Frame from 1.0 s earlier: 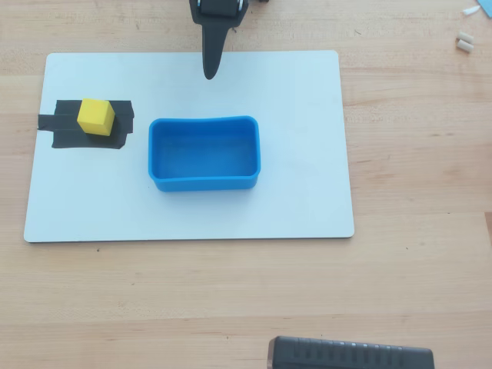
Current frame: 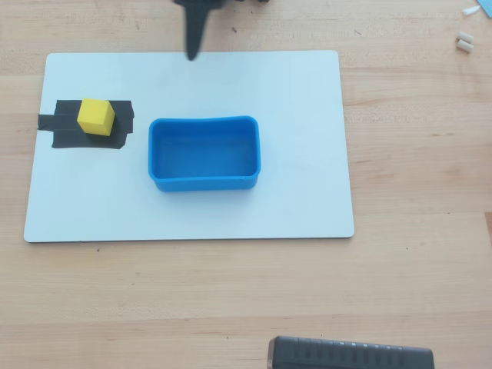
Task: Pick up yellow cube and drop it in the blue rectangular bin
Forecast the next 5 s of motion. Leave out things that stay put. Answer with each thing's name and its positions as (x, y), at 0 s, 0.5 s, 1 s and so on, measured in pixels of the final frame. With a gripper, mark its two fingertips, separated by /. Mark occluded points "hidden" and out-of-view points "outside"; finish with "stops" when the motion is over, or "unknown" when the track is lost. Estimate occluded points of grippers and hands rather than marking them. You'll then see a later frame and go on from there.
yellow cube: (96, 117) (96, 117) (96, 117) (96, 117) (96, 117) (98, 106) (116, 82) (172, 101) (180, 139) (175, 162) (175, 162)
gripper: (191, 57)/(191, 57) (121, 59)/(121, 59) (105, 78)/(101, 93) (99, 91)/(86, 133) (106, 99)/(95, 141) (104, 102)/(98, 123) (122, 77)/(116, 100) (196, 99)/(195, 121) (188, 121)/(185, 155) (197, 71)/(197, 76) (205, 65)/(205, 65)

